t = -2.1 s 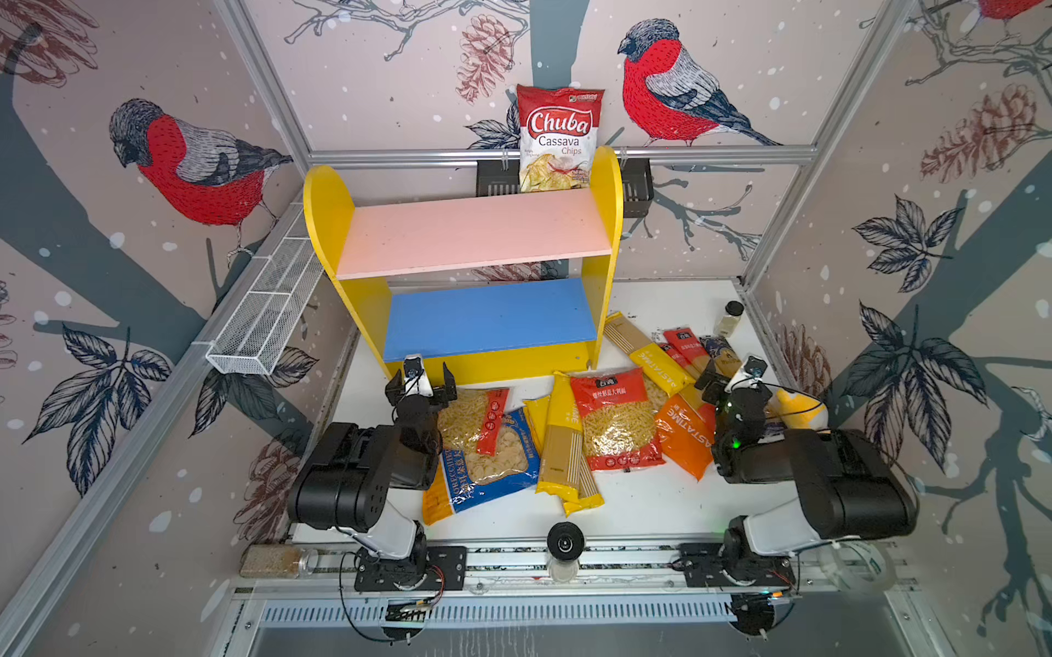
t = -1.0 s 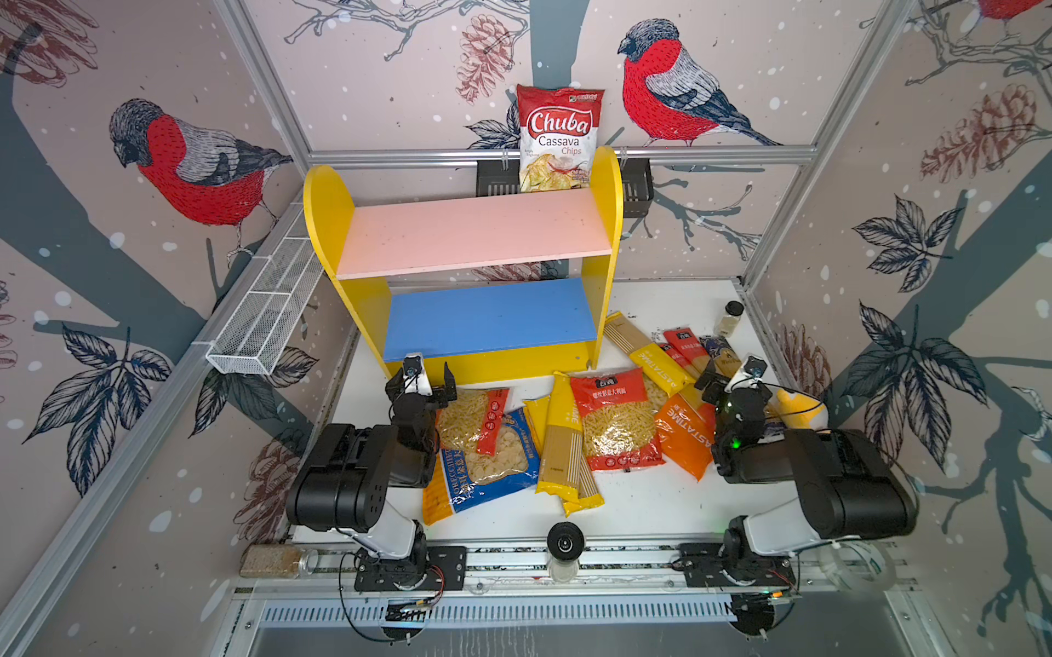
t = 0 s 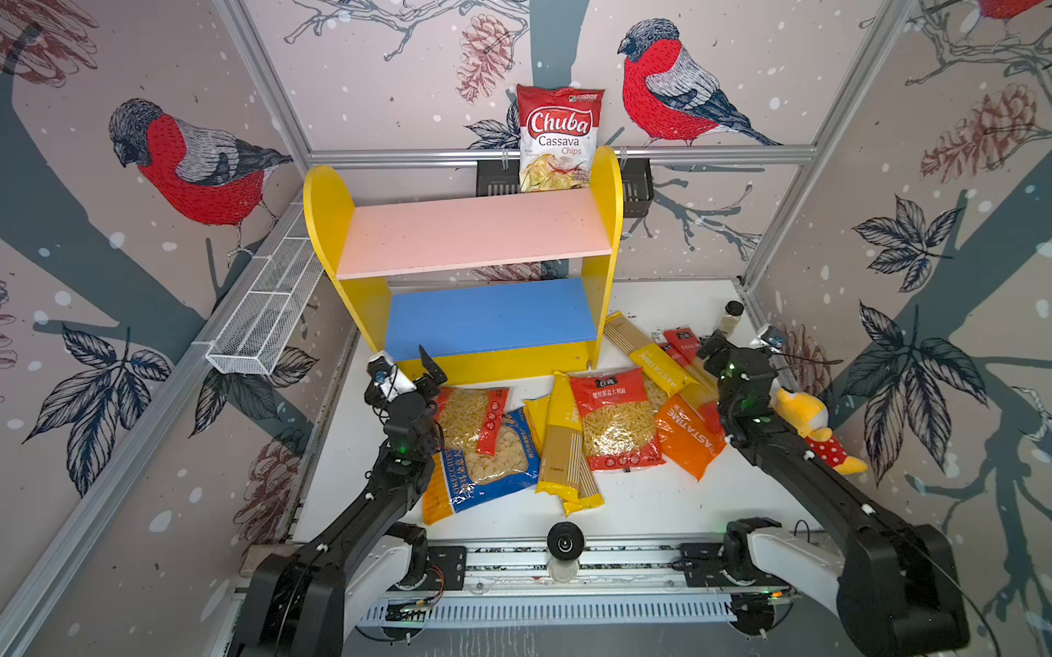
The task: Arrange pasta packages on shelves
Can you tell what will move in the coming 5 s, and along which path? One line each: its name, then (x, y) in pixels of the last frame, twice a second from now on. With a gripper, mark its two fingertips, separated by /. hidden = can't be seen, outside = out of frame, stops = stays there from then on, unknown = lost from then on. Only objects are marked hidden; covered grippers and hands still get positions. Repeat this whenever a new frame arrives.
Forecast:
yellow spaghetti pack: (561, 437) (561, 437) (561, 437) (561, 437) (563, 436) (567, 435) (567, 435) (564, 420) (560, 390) (561, 366) (560, 348)
robot's left gripper: (379, 370)/(419, 349) (378, 375)/(408, 346) (472, 370)/(500, 360) (534, 427)/(554, 426) (553, 437)/(562, 436) (556, 440)/(566, 439) (558, 442)/(565, 441) (559, 432)/(560, 432) (555, 397)/(557, 397) (556, 367)/(557, 368) (557, 358)/(558, 359)
robot's right gripper: (718, 333)/(755, 357) (644, 374)/(674, 388) (583, 413)/(605, 418) (567, 441)/(585, 450) (568, 422)/(578, 430) (567, 435)/(582, 446) (579, 439)/(597, 450) (576, 441)/(589, 451) (577, 421)/(587, 425) (578, 384)/(581, 381) (566, 365)/(568, 363)

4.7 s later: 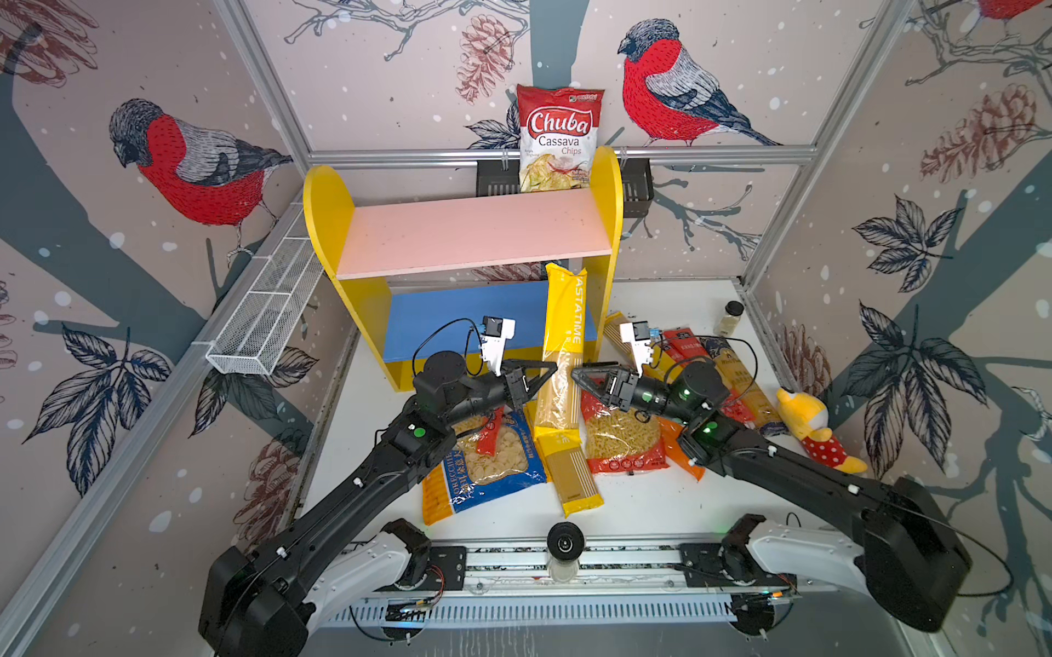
yellow spaghetti pack: (561, 356) (559, 343) (560, 334) (562, 337) (558, 325) (535, 297) (524, 289) (517, 287) (496, 267) (465, 246) (416, 238)
robot's left gripper: (554, 365)/(555, 365) (556, 354)/(557, 355) (554, 349)/(555, 349) (555, 350)/(555, 350) (541, 347)/(547, 351) (521, 360)/(527, 368) (516, 355)/(525, 359) (511, 339)/(513, 338) (504, 326)/(505, 325) (462, 287)/(463, 285) (402, 269)/(401, 264)
robot's right gripper: (572, 373)/(573, 368) (566, 360)/(566, 358) (568, 347)/(569, 343) (568, 338)/(566, 336) (564, 323)/(563, 321) (538, 289)/(537, 289) (518, 276)/(519, 277) (523, 276)/(523, 277) (520, 263)/(520, 271) (530, 266)/(530, 276) (535, 314)/(546, 319)

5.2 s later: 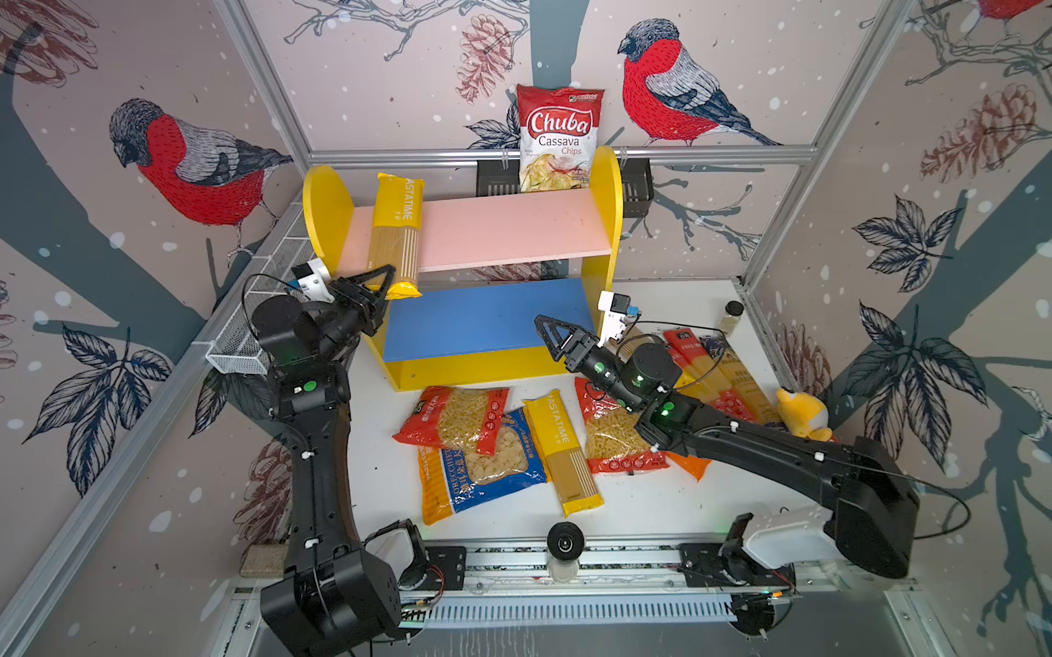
yellow spaghetti pack: (396, 235) (389, 243) (386, 243) (376, 242) (363, 240) stops
robot's left gripper: (391, 273)/(391, 268) (385, 289)/(379, 264) (403, 288)/(403, 269) (376, 281)/(377, 276) (371, 272)/(370, 267) (372, 288)/(371, 267) (394, 330)/(413, 314) (487, 389)/(511, 386) (528, 427)/(552, 428) (521, 430)/(545, 430) (519, 426)/(543, 425)
robot's right gripper: (537, 319)/(549, 323) (539, 323)/(552, 327) (527, 331)/(541, 332) (526, 332)/(541, 334) (532, 336)/(548, 337) (534, 340)/(551, 341) (547, 372)/(568, 373) (557, 423)/(571, 423) (555, 433)/(579, 433) (549, 440)/(567, 439) (550, 447)/(560, 446)

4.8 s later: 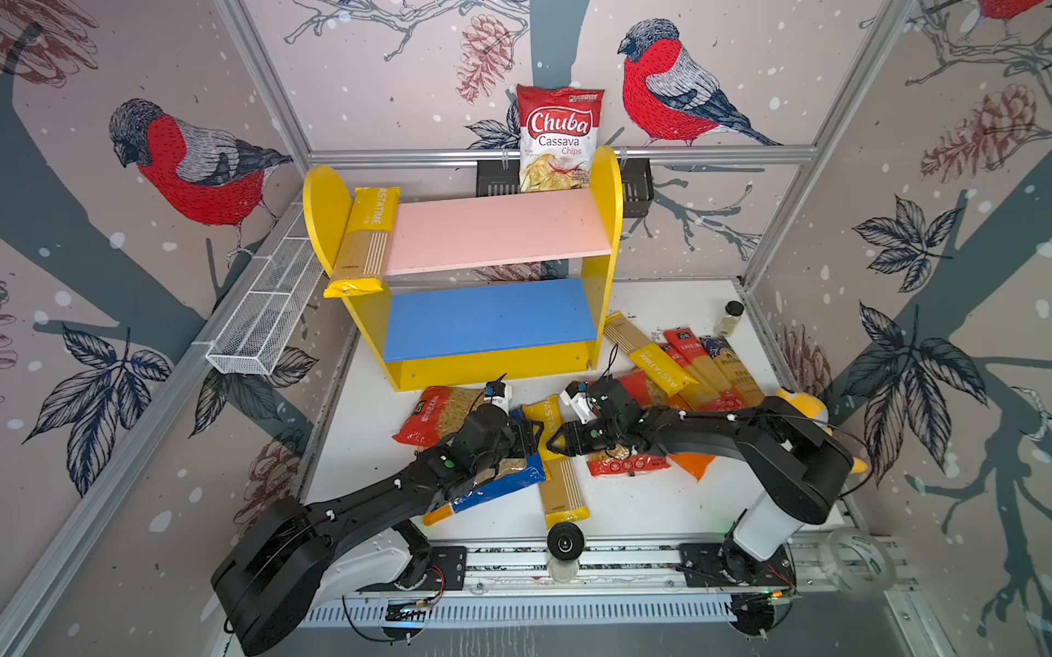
yellow spaghetti pack: (556, 460) (556, 460) (556, 460) (556, 460) (559, 458) (574, 439) (580, 420) (568, 388) (559, 362) (543, 334) (531, 309)
robot's left gripper: (519, 426)/(542, 425) (518, 420)/(542, 419) (520, 413)/(543, 414) (512, 438)/(532, 436) (511, 417)/(532, 415) (513, 404)/(536, 404) (523, 407)/(547, 408) (544, 396)/(564, 400) (558, 372)/(567, 378) (557, 352)/(560, 353) (541, 306)/(544, 306)
robot's right gripper: (547, 448)/(562, 445) (558, 438)/(562, 438) (553, 431)/(572, 431) (544, 439)/(557, 439) (556, 436)/(558, 436) (574, 417)/(575, 417) (586, 401)/(587, 401) (583, 370)/(584, 370) (565, 346)/(566, 345) (577, 337)/(585, 333) (559, 378)/(565, 366)

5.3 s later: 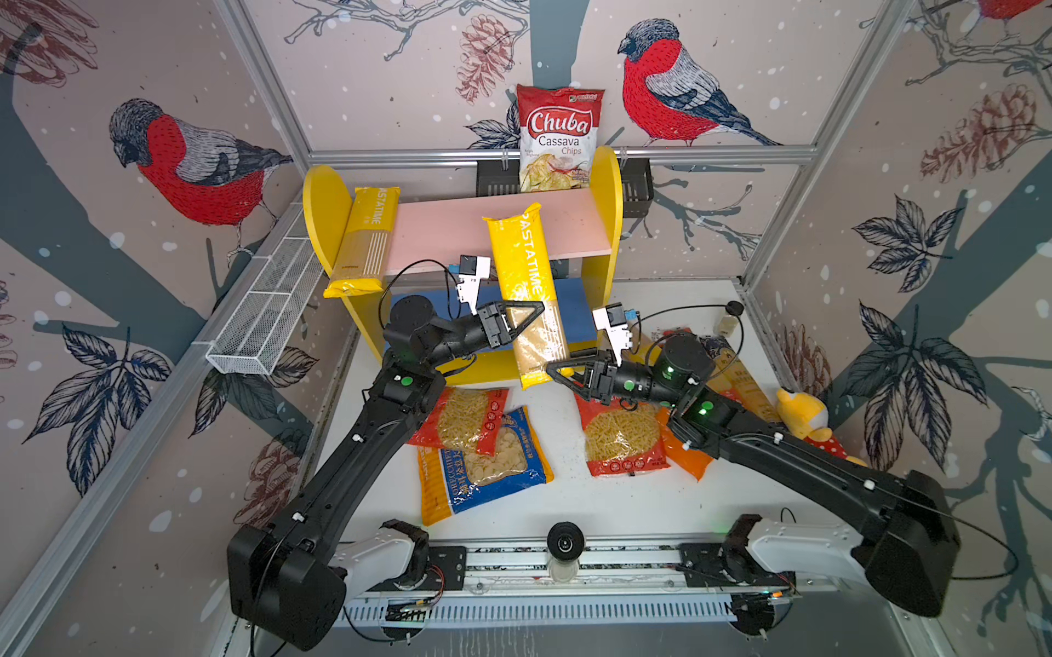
yellow spaghetti pack: (528, 296) (515, 284) (480, 234) (440, 236) (435, 238) (428, 238) (420, 237) (412, 237) stops
robot's left gripper: (540, 305)/(542, 305) (521, 305)/(528, 306) (473, 329)/(489, 327) (423, 334)/(437, 321) (433, 317)/(439, 296) (447, 282)/(448, 266) (433, 277)/(433, 271) (419, 276)/(419, 271) (424, 285)/(421, 263) (470, 321)/(486, 312) (537, 392)/(565, 396)
robot's right gripper: (547, 368)/(550, 361) (535, 347)/(536, 346) (489, 275)/(491, 277) (435, 269)/(441, 277) (455, 278)/(463, 294) (503, 304)/(513, 315) (508, 315)/(519, 324) (500, 322)/(512, 330) (504, 323)/(518, 330) (532, 341)/(549, 345) (627, 358)/(646, 369)

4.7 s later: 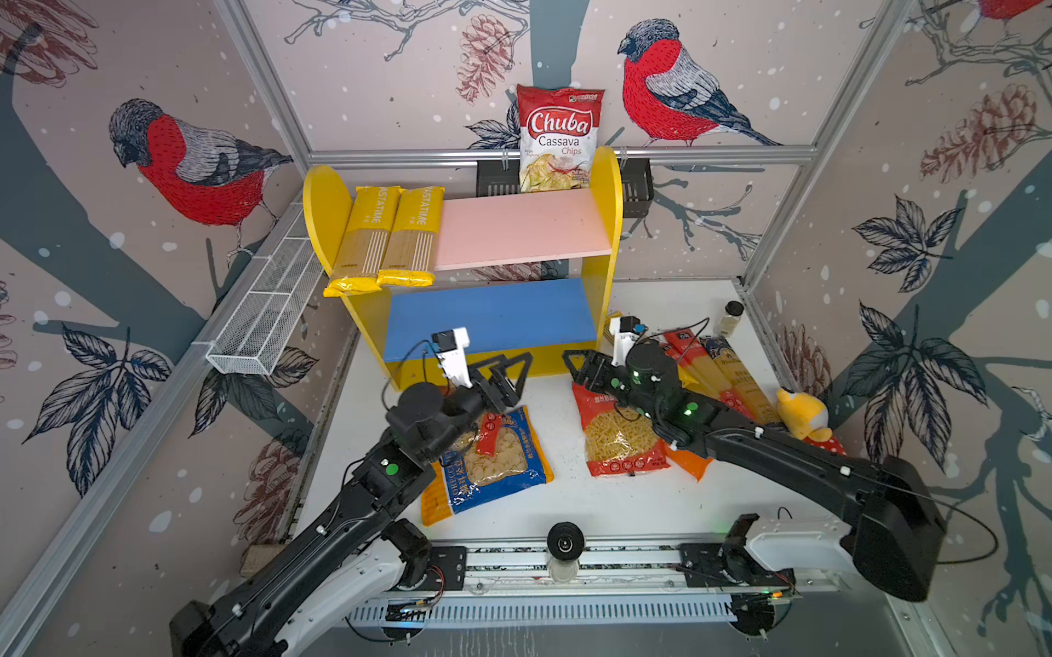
yellow spaghetti pack: (656, 363) (656, 363) (655, 362) (649, 357) (653, 347) (625, 378) (615, 397) (613, 393) (613, 393) (614, 392) (623, 381)
robot's left gripper: (506, 357)/(530, 356) (554, 397)/(582, 404) (568, 399)/(595, 407) (569, 400)/(596, 409) (570, 403)/(597, 411) (575, 407)/(602, 415) (581, 403)/(608, 411) (588, 407)/(613, 413) (587, 413)/(607, 416) (595, 415)/(603, 416) (591, 402)/(600, 403)
robot's right gripper: (564, 354)/(583, 360) (671, 351)/(689, 367) (683, 368)/(697, 388) (673, 375)/(677, 383) (680, 353)/(680, 354) (640, 390)/(640, 390) (622, 437)/(625, 442) (649, 399)/(662, 413) (622, 401)/(633, 412) (608, 401)/(618, 410) (620, 397)/(623, 401)

